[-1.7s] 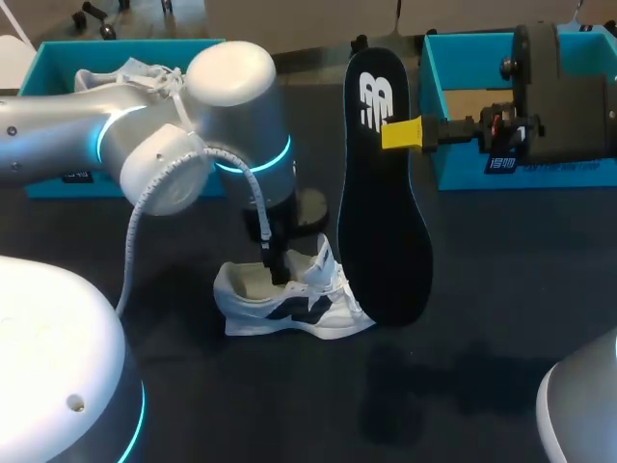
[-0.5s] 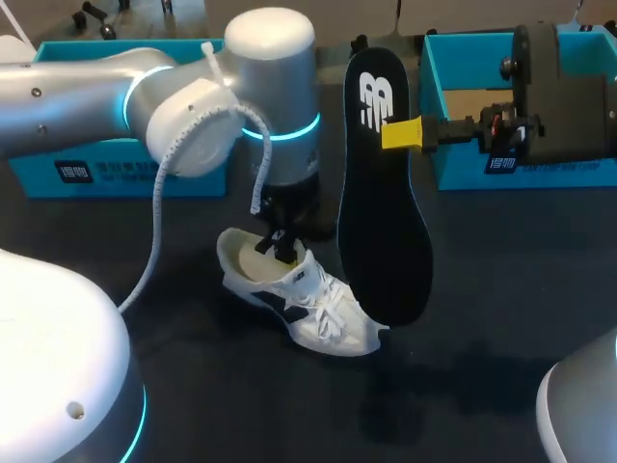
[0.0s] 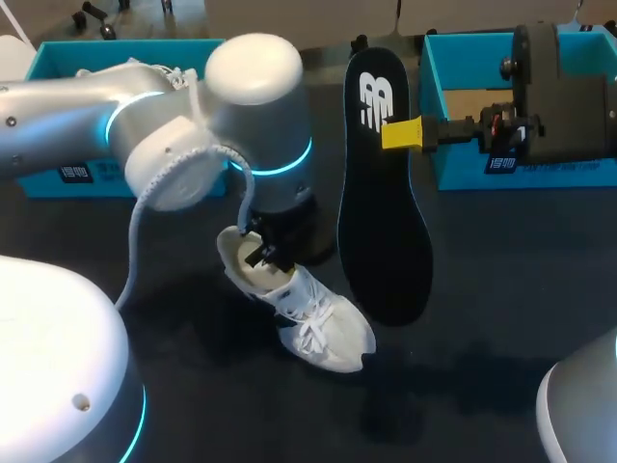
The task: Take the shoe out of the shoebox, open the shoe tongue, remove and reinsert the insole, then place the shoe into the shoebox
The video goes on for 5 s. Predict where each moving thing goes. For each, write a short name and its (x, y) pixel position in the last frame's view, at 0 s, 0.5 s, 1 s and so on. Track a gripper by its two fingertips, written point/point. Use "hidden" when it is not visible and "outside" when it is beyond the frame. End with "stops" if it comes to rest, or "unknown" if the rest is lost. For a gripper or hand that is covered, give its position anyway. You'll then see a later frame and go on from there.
white sneaker: (297, 303) (291, 293) (285, 276) (304, 271) (311, 279) (313, 289) stops
black and blue insole: (382, 194) (382, 194) (382, 194) (382, 194) (382, 194) (382, 194) (382, 194) (382, 194) (382, 194) (402, 181) (423, 169)
robot's left gripper: (292, 270)/(291, 272) (286, 269)/(284, 270) (289, 247)/(287, 247) (314, 246)/(312, 246) (329, 256)/(327, 255) (327, 272)/(325, 271) (340, 279)/(323, 274) (366, 257)/(317, 252) (372, 220)/(319, 226) (369, 188)/(315, 204) (342, 159)/(292, 182)
robot's right gripper: (382, 139)/(382, 139) (382, 139)/(382, 139) (382, 139)/(382, 139) (382, 139)/(382, 139) (382, 139)/(382, 139) (382, 139)/(382, 139) (382, 139)/(382, 139) (382, 139)/(382, 139) (382, 139)/(382, 139) (406, 112)/(406, 112) (447, 103)/(446, 104)

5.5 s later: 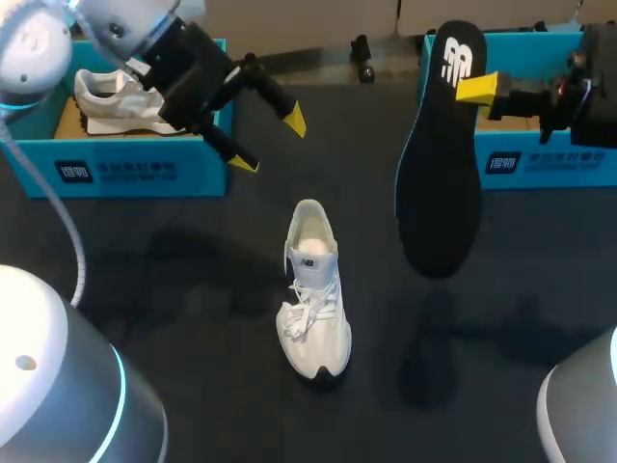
black and blue insole: (443, 156) (427, 150) (410, 144) (396, 136) (385, 128) (370, 121) (350, 115) (331, 112) (321, 111) (316, 109) (309, 107)
robot's left gripper: (300, 135)/(258, 167) (298, 138)/(258, 171) (298, 138)/(258, 171) (308, 121)/(275, 162) (304, 104)/(282, 151) (301, 98)/(288, 147) (312, 91)/(303, 139) (325, 86)/(318, 125) (326, 92)/(323, 109) (325, 104)/(324, 107) (316, 94)/(316, 98)
robot's right gripper: (456, 94)/(456, 95) (434, 93)/(434, 94) (412, 82)/(412, 83) (413, 75)/(413, 76) (401, 78)/(401, 79) (379, 70)/(379, 72) (349, 69)/(349, 70) (329, 63)/(329, 64) (323, 65)/(323, 66) (320, 68)/(320, 72) (333, 56)/(337, 101)

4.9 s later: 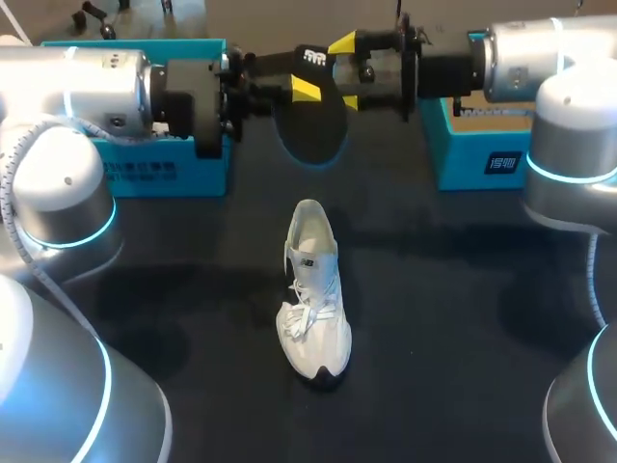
black and blue insole: (310, 107) (305, 104) (301, 102) (301, 102) (297, 97) (296, 94) (292, 90) (291, 95) (292, 111) (292, 129) (299, 142)
robot's left gripper: (319, 97)/(318, 101) (311, 92)/(311, 97) (308, 91)/(308, 95) (308, 91)/(308, 94) (304, 83)/(304, 88) (304, 88)/(304, 93) (297, 86)/(297, 90) (299, 93)/(298, 96) (299, 94)/(298, 94) (297, 110)/(297, 108) (306, 128)/(306, 126)
robot's right gripper: (329, 54)/(332, 91) (357, 67)/(363, 116) (393, 75)/(398, 121) (416, 85)/(419, 131) (423, 87)/(420, 132) (423, 88)/(421, 133) (431, 95)/(427, 140) stops

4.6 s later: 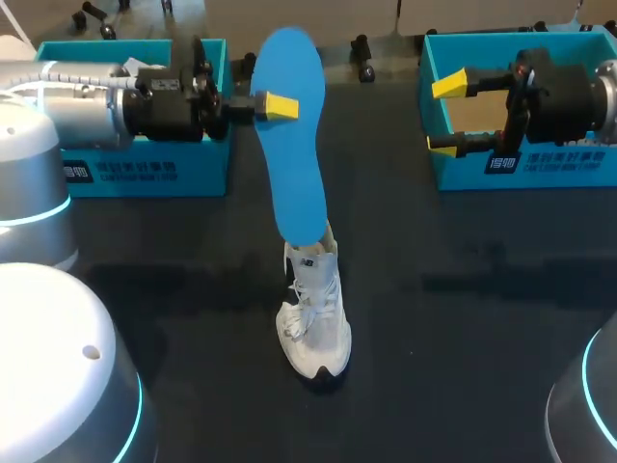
black and blue insole: (292, 133) (301, 145) (310, 156) (319, 168) stops
robot's left gripper: (297, 112)/(297, 110) (308, 130)/(308, 128) (318, 138)/(318, 136) (324, 142)/(324, 140) stops
robot's right gripper: (432, 96)/(428, 141) (424, 96)/(423, 141) (398, 85)/(414, 132) (384, 71)/(419, 118) (366, 69)/(419, 103) (342, 67)/(404, 92) (319, 70)/(387, 85) (311, 74)/(382, 78) (296, 78)/(367, 80) (312, 81)/(384, 89) (346, 102)/(415, 117)

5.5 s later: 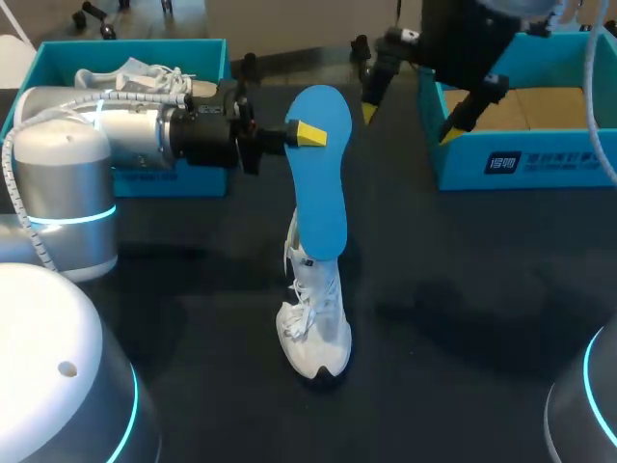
black and blue insole: (319, 169) (319, 170) (319, 170) (319, 170) (319, 170) (318, 167) (312, 151) (306, 138) (301, 135) (296, 132) (292, 131)
robot's left gripper: (325, 142)/(325, 140) (325, 142)/(325, 140) (325, 142)/(325, 140) (325, 142)/(325, 140) (325, 142)/(325, 140) (325, 143)/(325, 140) (314, 137)/(314, 136) (311, 135)/(311, 136) (302, 142)/(302, 145) (301, 128)/(300, 132) (300, 131)/(300, 135)
robot's right gripper: (371, 120)/(436, 138) (379, 117)/(432, 141) (386, 123)/(425, 154) (395, 125)/(418, 160) (401, 126)/(409, 165) (401, 124)/(405, 163) stops

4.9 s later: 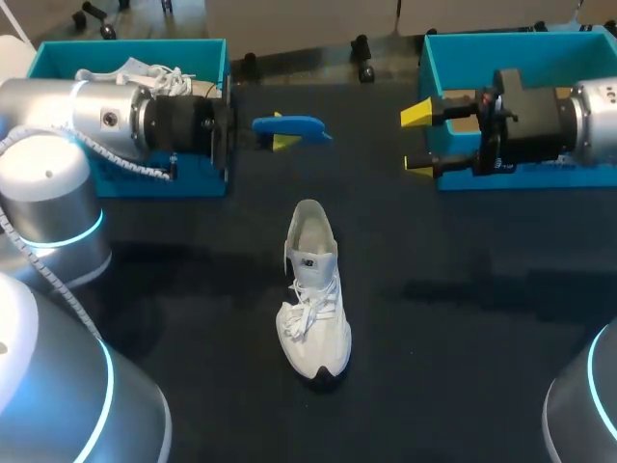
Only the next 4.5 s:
black and blue insole: (292, 129) (291, 135) (292, 136) (304, 132) (319, 130) (331, 129) (344, 129) (351, 127) (355, 126) (362, 123)
robot's left gripper: (301, 131)/(300, 135) (297, 135)/(297, 138) (296, 136)/(297, 138) (306, 131)/(307, 134) (332, 132)/(333, 134) (348, 127)/(349, 129) (354, 127)/(354, 130) (346, 117)/(348, 141) (311, 97)/(312, 147) (274, 105)/(271, 162)
robot's right gripper: (401, 123)/(405, 162) (401, 123)/(405, 162) (397, 124)/(401, 163) (368, 124)/(375, 164) (346, 130)/(352, 160) (341, 139)/(344, 155) (343, 148)/(343, 150) (344, 147)/(344, 148) (350, 146)/(350, 147) (354, 143)/(355, 144)

